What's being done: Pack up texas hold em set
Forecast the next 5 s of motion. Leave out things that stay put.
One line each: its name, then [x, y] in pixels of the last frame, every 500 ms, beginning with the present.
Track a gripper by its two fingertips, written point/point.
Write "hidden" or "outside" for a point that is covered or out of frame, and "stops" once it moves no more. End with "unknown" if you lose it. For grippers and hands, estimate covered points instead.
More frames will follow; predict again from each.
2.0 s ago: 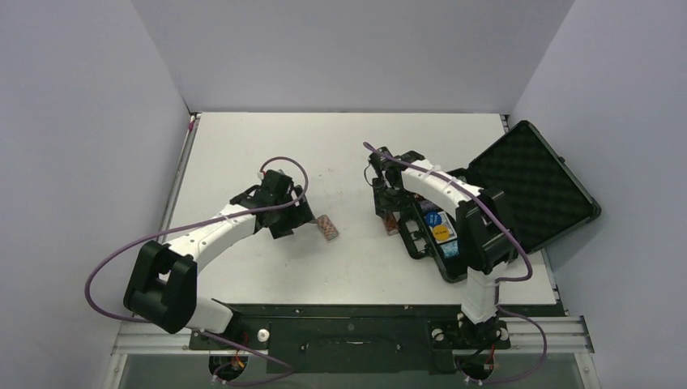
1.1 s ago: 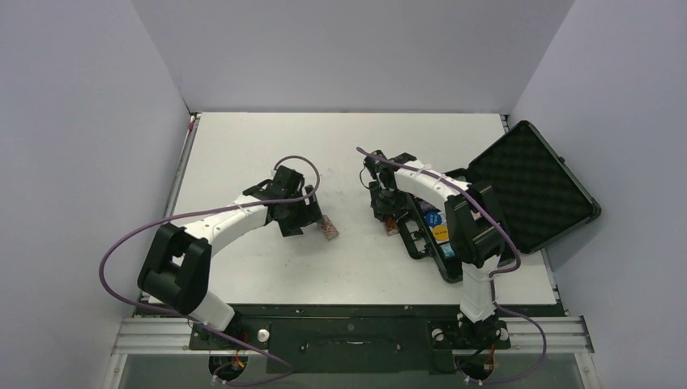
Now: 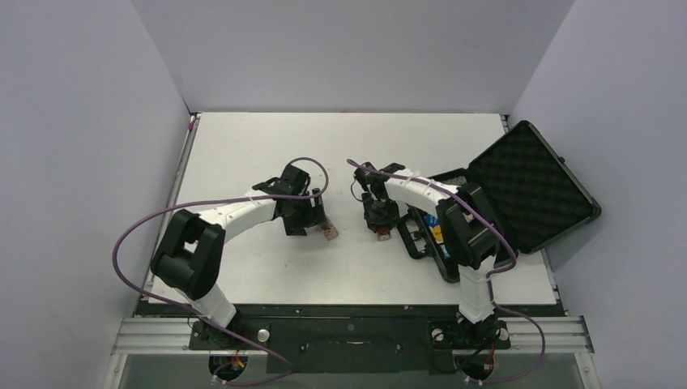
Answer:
red and white chip stack: [327, 227] [327, 227] [326, 228] [325, 228] [326, 228] [327, 230] [326, 241] stops
orange and black chip stack: [383, 228] [391, 212] [430, 227] [452, 238] [464, 253] [465, 265] stops
left gripper: [306, 234]/[325, 221] [310, 231]/[332, 223] [319, 230]/[334, 227] [318, 229]/[333, 227] [318, 229]/[335, 227] [320, 231]/[335, 231] [319, 242]/[334, 242] stops
right gripper: [375, 230]/[391, 226] [383, 214]/[399, 212] [422, 226]/[437, 230] [445, 235]/[459, 242] [458, 249]/[467, 261] [459, 258]/[467, 272] [459, 255]/[467, 270] [460, 256]/[467, 270] [461, 255]/[469, 270] [465, 253]/[473, 269] [471, 250]/[480, 267]

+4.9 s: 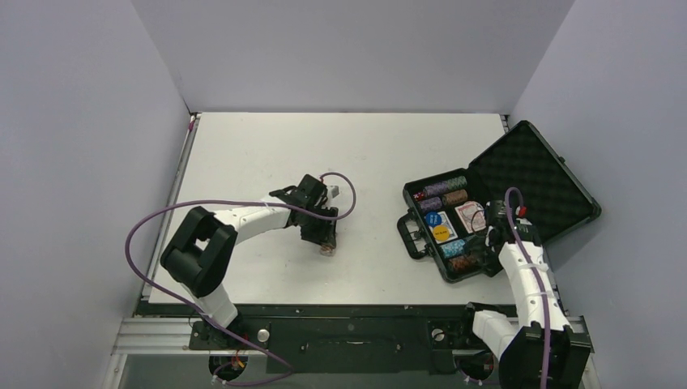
red and white chip stack: [328, 245] [332, 244] [332, 244] [333, 242] [340, 232] [351, 217] [373, 206] [383, 193] [387, 197] [389, 200] [394, 206]
left gripper: [321, 244]/[336, 246] [324, 243]/[339, 245] [324, 243]/[339, 245] [325, 241]/[340, 243] [333, 231]/[346, 231] [349, 221]/[356, 216] [373, 211]/[375, 205] [383, 200]/[385, 194] [387, 202]/[389, 196] stops
right gripper: [470, 250]/[480, 268] [477, 248]/[486, 264] [474, 249]/[483, 264] [471, 250]/[480, 266] [470, 245]/[481, 264] [455, 218]/[470, 247] [429, 201]/[447, 211] [394, 179]/[416, 201] [388, 180]/[405, 201] [386, 185]/[401, 201] [389, 192]/[403, 204]

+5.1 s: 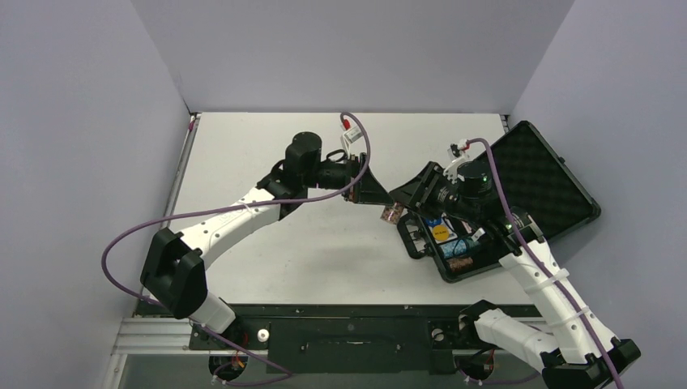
red and white chip stack: [395, 207] [400, 208] [406, 205] [429, 219] [462, 234] [482, 248] [489, 258] [488, 255] stops
left gripper: [390, 205]/[393, 200] [361, 193]/[365, 187] [308, 178]/[318, 167] [286, 202]/[308, 193] [269, 221]/[294, 218] [258, 232]/[288, 231] [251, 240]/[282, 239] stops
right gripper: [390, 193]/[404, 205] [394, 194]/[408, 206] [401, 191]/[415, 205] [427, 207]/[440, 218] [462, 223]/[473, 234] [482, 236]/[492, 250] [491, 246]/[499, 261] stops

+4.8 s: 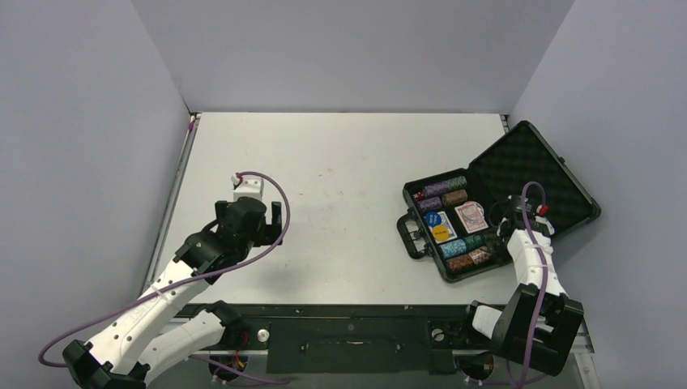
right gripper: [487, 244]/[495, 259] [488, 246]/[496, 261] [486, 244]/[496, 263] [482, 214]/[493, 230] [499, 179]/[508, 193] [521, 163]/[530, 177] [559, 152]/[567, 165] [570, 151]/[577, 164] [567, 150]/[574, 164] [563, 149]/[570, 164] [559, 147]/[566, 162]

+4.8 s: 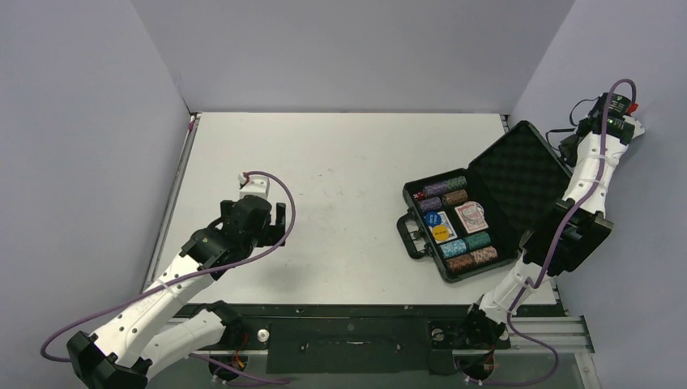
black poker case: [499, 202] [498, 201] [497, 201] [493, 200] [488, 200] [482, 201] [476, 204] [463, 212] [459, 219] stops
right gripper: [559, 147]/[567, 162] [557, 147]/[565, 162] [550, 145]/[558, 160] [535, 143]/[543, 156] [520, 143]/[528, 156] [505, 145]/[513, 158] [490, 150]/[499, 163] [460, 172]/[469, 184] [449, 179]/[458, 189] [453, 187]/[463, 197] [452, 194]/[462, 203]

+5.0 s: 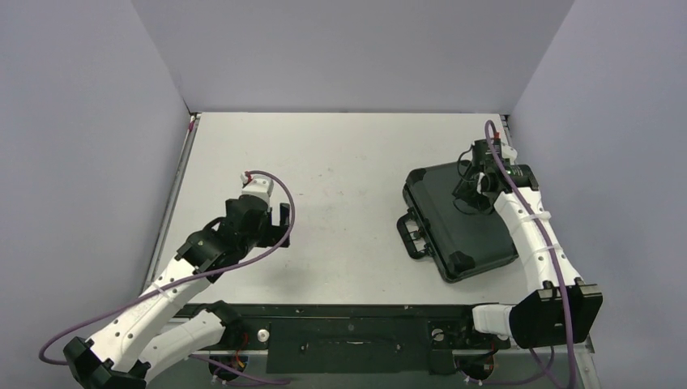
left gripper: [259, 247]/[289, 246] [311, 238]/[326, 225] [339, 244]/[354, 236] [357, 245]/[370, 240] [372, 247]/[383, 244] [383, 246]/[390, 244] [392, 244]/[397, 242] [400, 241]/[404, 239] [403, 240]/[408, 237] [411, 236]/[415, 234] [417, 234]/[421, 232]
right gripper: [452, 194]/[462, 203] [448, 209]/[457, 218] [445, 213]/[455, 221] [445, 211]/[454, 219] [444, 211]/[453, 218] [444, 209]/[452, 217] [442, 207]/[451, 215] [441, 206]/[450, 213] [440, 204]/[449, 212] stops

